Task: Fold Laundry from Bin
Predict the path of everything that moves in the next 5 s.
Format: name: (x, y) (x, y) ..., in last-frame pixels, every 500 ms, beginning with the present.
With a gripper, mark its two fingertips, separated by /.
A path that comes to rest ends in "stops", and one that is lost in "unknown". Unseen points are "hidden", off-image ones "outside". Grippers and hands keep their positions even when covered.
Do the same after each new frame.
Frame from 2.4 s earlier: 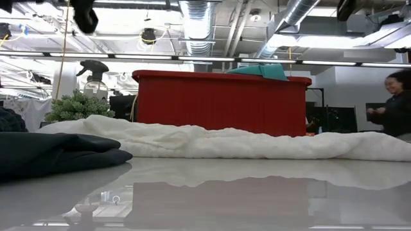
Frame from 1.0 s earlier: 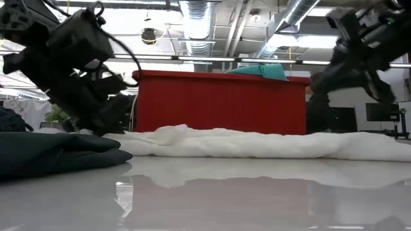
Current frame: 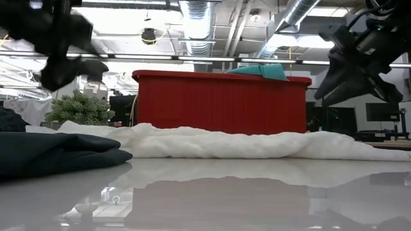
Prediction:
white towel: (212, 142) (212, 142) (212, 142) (212, 142) (212, 142) (212, 142) (214, 142) (224, 140) (227, 136) (214, 132) (199, 133)
robot's left gripper: (104, 79)/(107, 65) (136, 23)/(136, 2) (138, 14)/outside (139, 12)/outside (140, 29)/(141, 13) (144, 50)/(147, 35) stops
robot's right gripper: (314, 98)/(322, 105) (356, 123)/(384, 143) (314, 98)/(334, 112) (324, 109)/(340, 119) (329, 138)/(348, 143) (330, 164)/(349, 165) (339, 165)/(340, 165) (334, 134)/(335, 134) (298, 99)/(299, 100) (247, 100)/(249, 101) (211, 121)/(217, 121)

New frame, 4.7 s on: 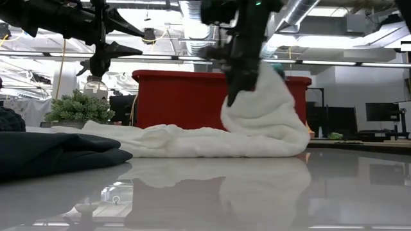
white towel: (207, 132) (194, 135) (191, 136) (189, 137) (172, 137) (163, 137) (161, 137) (161, 137) (161, 136) (164, 134) (163, 133)
robot's left gripper: (143, 52)/(145, 37) (143, 51)/(144, 36) (142, 54)/(143, 39) (141, 57)/(143, 43) (139, 61)/(141, 46) (139, 61)/(141, 47) (138, 62)/(140, 48) stops
robot's right gripper: (231, 107)/(232, 108) (197, 113)/(213, 117) (211, 76)/(229, 78) (259, 106)/(267, 104) (216, 126)/(224, 126) (188, 97)/(194, 99) (180, 95)/(192, 102) (179, 123)/(197, 128) (175, 140)/(187, 143) (169, 113)/(169, 114) (152, 103)/(158, 106)

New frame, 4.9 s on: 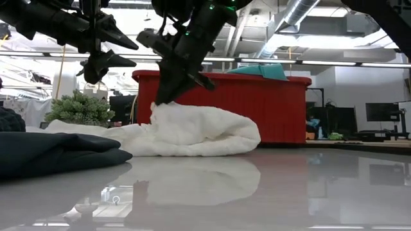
robot's left gripper: (136, 64)/(139, 50) (135, 67)/(137, 52) (134, 69)/(136, 55) (132, 72)/(135, 58) (129, 76)/(132, 63) (128, 83)/(131, 70) (154, 62)/(153, 45) (177, 106)/(180, 93) (172, 151)/(177, 144) (171, 154)/(176, 147) (171, 154)/(176, 148)
robot's right gripper: (156, 104)/(159, 106) (148, 82)/(160, 92) (153, 76)/(161, 85) (167, 98)/(167, 99) (166, 148)/(166, 148) (168, 74)/(169, 76) (247, 94)/(255, 96) (237, 93)/(254, 101) (226, 127)/(246, 137) (230, 150)/(251, 158) (233, 164)/(236, 165)

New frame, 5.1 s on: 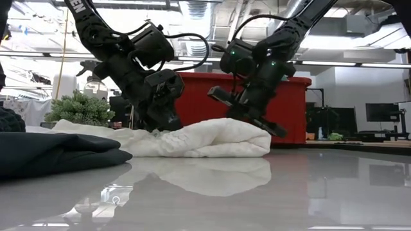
white towel: (168, 138) (217, 139) (255, 133) (262, 129) (255, 127) (247, 123) (231, 123) (216, 122) (215, 124) (222, 124) (228, 123)
robot's left gripper: (172, 154)/(176, 147) (219, 89)/(221, 73) (181, 57)/(179, 40) (144, 126)/(145, 121) (147, 156)/(147, 156) (176, 143)/(176, 143) (176, 140)/(176, 140) (148, 111)/(148, 111) (133, 123)/(133, 123) (139, 157)/(139, 157) (193, 147)/(193, 147)
robot's right gripper: (236, 163)/(240, 165) (293, 146)/(297, 146) (314, 105)/(318, 105) (297, 99)/(301, 100) (283, 90)/(287, 92) (266, 77)/(270, 78) (235, 82)/(238, 85) (218, 85)/(221, 87) (216, 87)/(219, 89) (220, 89)/(223, 91) (232, 88)/(236, 90)

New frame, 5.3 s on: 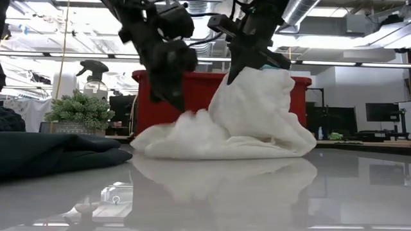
white towel: (232, 123) (221, 125) (209, 127) (204, 128) (204, 127) (201, 124) (180, 116) (149, 112) (131, 112) (127, 120) (127, 120)
dark green cloth: (55, 154) (55, 153) (56, 153) (56, 153) (56, 153) (56, 152) (57, 148) stops
robot's left gripper: (185, 112)/(185, 112) (166, 83)/(166, 83) (173, 77)/(173, 77) (146, 55)/(146, 55) (127, 38)/(127, 38) (125, 37)/(125, 37) (125, 37)/(125, 37) (125, 37)/(125, 37) (127, 37)/(127, 37) (125, 33)/(125, 33) (114, 43)/(114, 43)
robot's right gripper: (230, 85)/(233, 87) (202, 65)/(214, 75) (191, 48)/(203, 63) (174, 57)/(188, 72) (165, 99)/(181, 102) (176, 96)/(178, 96) (145, 64)/(146, 64) (101, 57)/(102, 59) (87, 50)/(90, 57) (119, 78)/(129, 88) (165, 109)/(174, 116)

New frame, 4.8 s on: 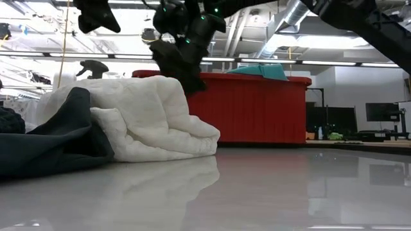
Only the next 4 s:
white towel: (127, 120) (127, 120) (127, 120) (128, 120) (129, 116) (129, 112) (105, 89) (59, 49) (13, 9)
robot's left gripper: (121, 31)/(121, 31) (114, 58)/(114, 58) (116, 58)/(116, 58) (117, 58)/(117, 58) (114, 33)/(114, 33) (95, 18)/(95, 18) (86, 28)/(86, 28) (81, 34)/(81, 34) (58, 56)/(58, 56)
robot's right gripper: (159, 102)/(170, 108) (161, 112)/(171, 119) (158, 142)/(172, 149) (180, 161)/(183, 161) (184, 134)/(186, 134) (169, 96)/(171, 97) (135, 44)/(138, 46) outside outside

